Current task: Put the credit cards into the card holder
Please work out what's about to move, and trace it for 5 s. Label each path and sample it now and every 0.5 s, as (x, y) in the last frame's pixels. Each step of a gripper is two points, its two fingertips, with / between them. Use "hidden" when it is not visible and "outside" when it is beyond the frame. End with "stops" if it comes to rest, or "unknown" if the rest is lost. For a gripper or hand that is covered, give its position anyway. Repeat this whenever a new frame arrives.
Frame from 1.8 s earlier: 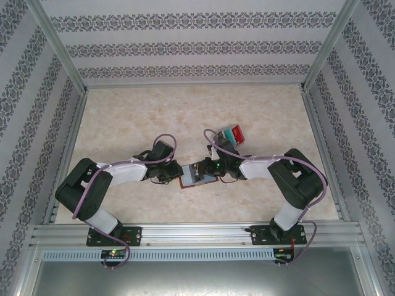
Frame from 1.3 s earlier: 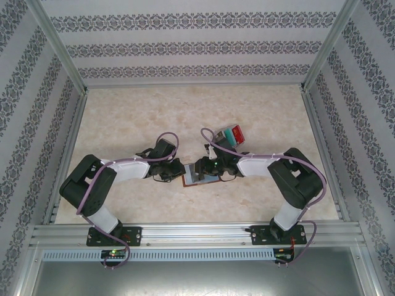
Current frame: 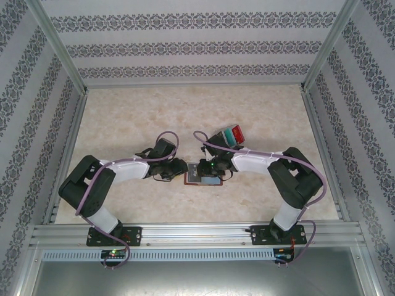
robot's left gripper: (180, 174)/(186, 171) (183, 165)/(187, 163) (197, 171)/(198, 170) (196, 164)/(204, 161) (208, 142)/(217, 138) (211, 143)/(218, 140) stops
robot's right gripper: (199, 174)/(202, 174) (205, 171)/(207, 171) (213, 173)/(215, 173) (225, 143)/(232, 144) (233, 138)/(238, 138) (230, 135)/(236, 135) (229, 136)/(235, 134) (230, 136)/(235, 134) (230, 135)/(235, 133) (231, 134)/(234, 133) (232, 133)/(232, 133)

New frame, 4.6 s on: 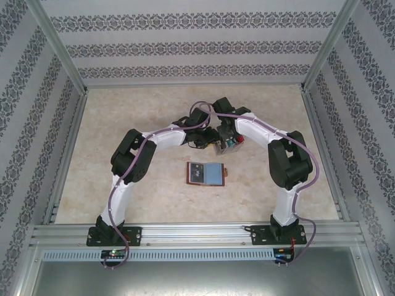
teal credit card: (229, 139) (229, 138) (229, 136) (229, 130) (222, 127) (220, 129) (206, 153) (201, 170) (204, 173) (207, 172) (210, 173)
robot's left gripper: (213, 143)/(218, 140) (213, 143)/(218, 140) (210, 145)/(218, 141) (204, 136)/(213, 129) (213, 129)/(216, 122) (216, 124)/(216, 124) (200, 149)/(200, 149) (197, 170)/(197, 170) (200, 170)/(200, 170) (202, 168)/(202, 168) (206, 170)/(207, 169)
robot's right gripper: (231, 134)/(234, 133) (231, 133)/(231, 133) (235, 130)/(235, 130) (234, 130)/(234, 130) (227, 126)/(227, 126) (225, 127)/(226, 128) (214, 156)/(215, 156) (218, 171)/(219, 171) (218, 171)/(219, 171) (218, 170)/(219, 171) (226, 170)/(230, 171)

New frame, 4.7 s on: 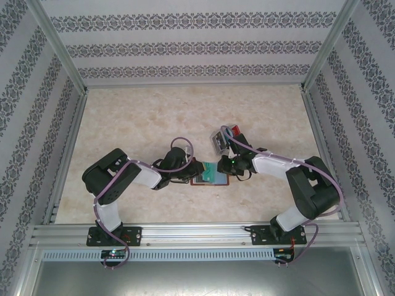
robot's left gripper: (205, 169)/(205, 169) (206, 170)/(209, 169) (208, 170)/(214, 168) (209, 171)/(217, 170) (205, 173)/(213, 173) (207, 175)/(213, 174) (209, 175)/(216, 173) (200, 175)/(208, 174) (200, 172)/(206, 171) (204, 176)/(210, 175) (208, 177)/(211, 176)
robot's right gripper: (219, 170)/(222, 170) (228, 172)/(230, 173) (227, 171)/(229, 172) stops

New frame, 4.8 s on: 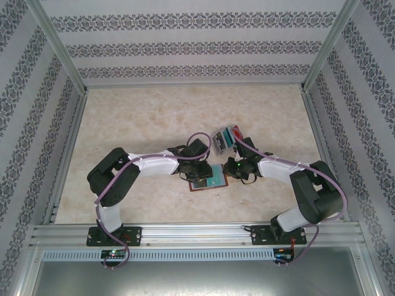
robot's left gripper: (205, 178)/(210, 177) (208, 178)/(214, 176) (197, 174)/(206, 173) (201, 143)/(212, 139) (211, 143)/(219, 139) (211, 144)/(217, 141) stops
robot's right gripper: (225, 173)/(226, 173) (225, 173)/(226, 173) (226, 171)/(230, 172) (240, 130)/(248, 131) (242, 132)/(251, 133) (238, 133)/(247, 133) (235, 134)/(245, 134) (237, 134)/(246, 134) (237, 131)/(245, 131) (235, 134)/(243, 134) (238, 131)/(246, 131)

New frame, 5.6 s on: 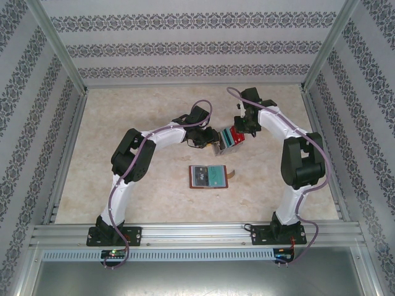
red credit card: (237, 134) (237, 134) (233, 133) (224, 134) (221, 134) (224, 135) (225, 147) (226, 170) (224, 172) (220, 170) (216, 169)
robot's left gripper: (212, 143)/(217, 141) (211, 144)/(217, 141) (206, 146)/(216, 142) (210, 134)/(219, 128) (219, 130)/(220, 130) (220, 129)/(220, 128) (196, 150)/(205, 144) (186, 173)/(195, 170) (189, 177)/(193, 176) stops
robot's right gripper: (240, 130)/(243, 130) (242, 126)/(242, 126) (238, 128)/(238, 128) (228, 133)/(228, 133) (226, 131)/(226, 131) (226, 130)/(227, 131) (227, 152)/(227, 152) (230, 172)/(230, 172) (226, 170)/(226, 170) (224, 166)/(224, 166) (218, 167)/(218, 167)

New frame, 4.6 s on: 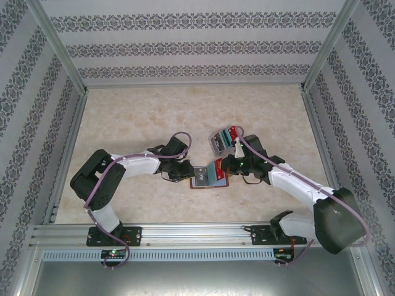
teal credit card: (212, 173) (210, 173) (199, 176) (198, 175) (197, 175) (197, 175) (197, 175) hidden hidden hidden hidden
red credit card: (219, 169) (215, 170) (214, 170) (226, 160) (213, 172) (209, 174) (207, 173) (204, 174) (202, 174) stops
robot's right gripper: (221, 167)/(221, 167) (217, 167)/(217, 167) (216, 167)/(216, 167) (229, 157)/(229, 157) (215, 171)/(215, 171) (212, 170)/(212, 170) (210, 171)/(210, 171) (209, 172)/(209, 172) (208, 172)/(212, 174) (207, 175)/(207, 175) (209, 174)/(212, 175)

